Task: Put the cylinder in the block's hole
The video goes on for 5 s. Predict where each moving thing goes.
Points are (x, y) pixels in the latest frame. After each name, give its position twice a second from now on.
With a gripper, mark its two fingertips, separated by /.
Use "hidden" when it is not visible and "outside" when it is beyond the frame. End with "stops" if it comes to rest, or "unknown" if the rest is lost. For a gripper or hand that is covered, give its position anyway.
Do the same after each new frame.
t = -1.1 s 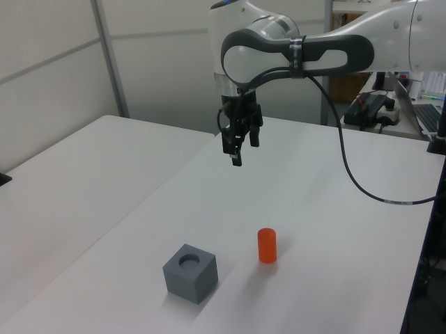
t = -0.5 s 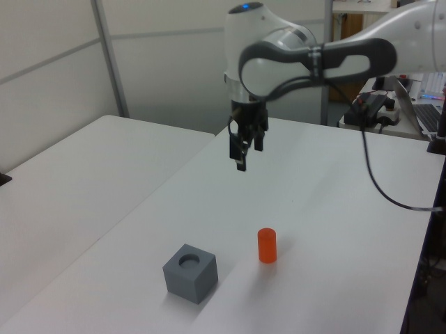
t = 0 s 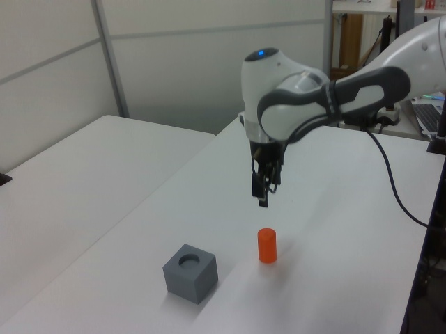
orange cylinder: (267, 246) (267, 246) (267, 246) (266, 245) (257, 237) (225, 224) (194, 225) (179, 243) (180, 246) (183, 249) (187, 251)
gripper: (276, 183)/(264, 204) (273, 205)/(264, 227) (274, 222)/(266, 244) (272, 231)/(268, 245) (266, 226)/(262, 238) (235, 196)/(227, 206) (204, 210)/(193, 220) (187, 229)/(176, 241) (189, 232)/(178, 243) (191, 234)/(180, 246) (203, 239)/(193, 252)

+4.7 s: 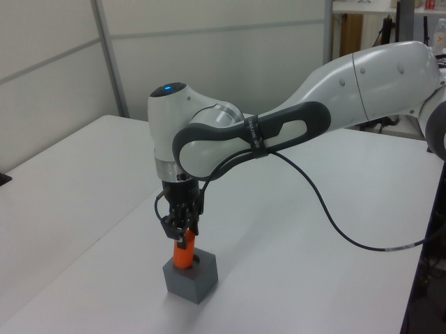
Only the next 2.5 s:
gripper: (193, 235)/(182, 247) (203, 239)/(193, 252) (206, 229)/(190, 249) (207, 194)/(187, 215) (232, 161)/(215, 180) (240, 158)/(223, 176)

